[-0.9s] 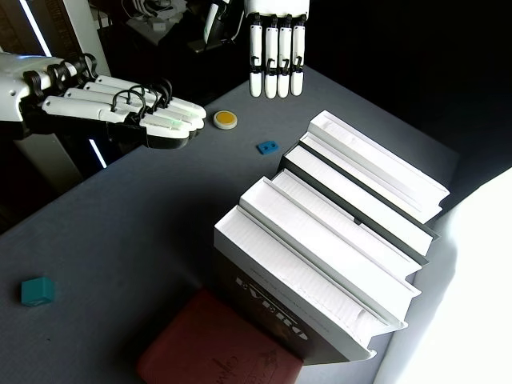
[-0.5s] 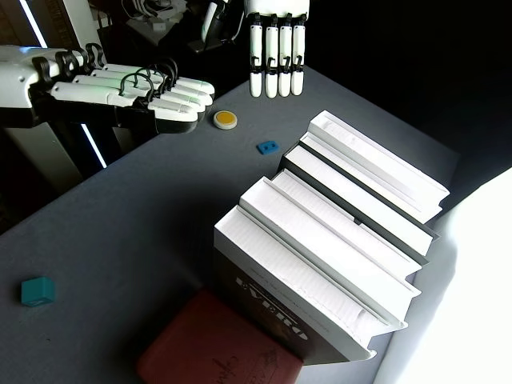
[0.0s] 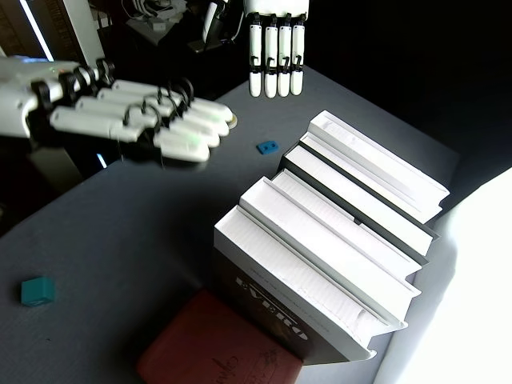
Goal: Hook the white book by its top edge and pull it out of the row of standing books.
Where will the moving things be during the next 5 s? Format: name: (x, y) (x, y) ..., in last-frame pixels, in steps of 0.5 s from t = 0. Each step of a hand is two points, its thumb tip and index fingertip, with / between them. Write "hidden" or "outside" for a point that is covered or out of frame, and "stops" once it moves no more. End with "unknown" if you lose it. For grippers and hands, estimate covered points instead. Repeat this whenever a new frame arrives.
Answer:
white hardcover book: (314, 270) (314, 270) (314, 270) (313, 272) (306, 267) (296, 258) (276, 238) (259, 225) (250, 224) (244, 228) (238, 233)
left robot hand: (132, 124)/(232, 116) (164, 144)/(267, 133) (187, 168)/(289, 167) (198, 180)/(297, 182) (186, 173)/(282, 177) (163, 159)/(258, 168) (137, 137)/(227, 146) (118, 129)/(204, 137) (108, 137)/(189, 146) (104, 153)/(177, 165) (100, 168)/(166, 185)

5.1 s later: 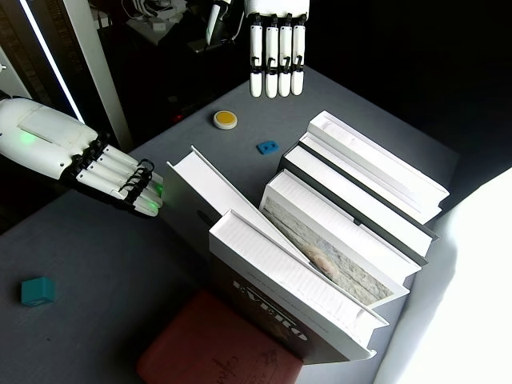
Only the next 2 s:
white hardcover book: (238, 233) (232, 243) stops
left robot hand: (100, 168)/(166, 185) (93, 140)/(164, 157) (94, 125)/(169, 144) (114, 104)/(192, 116) (134, 83)/(214, 89)

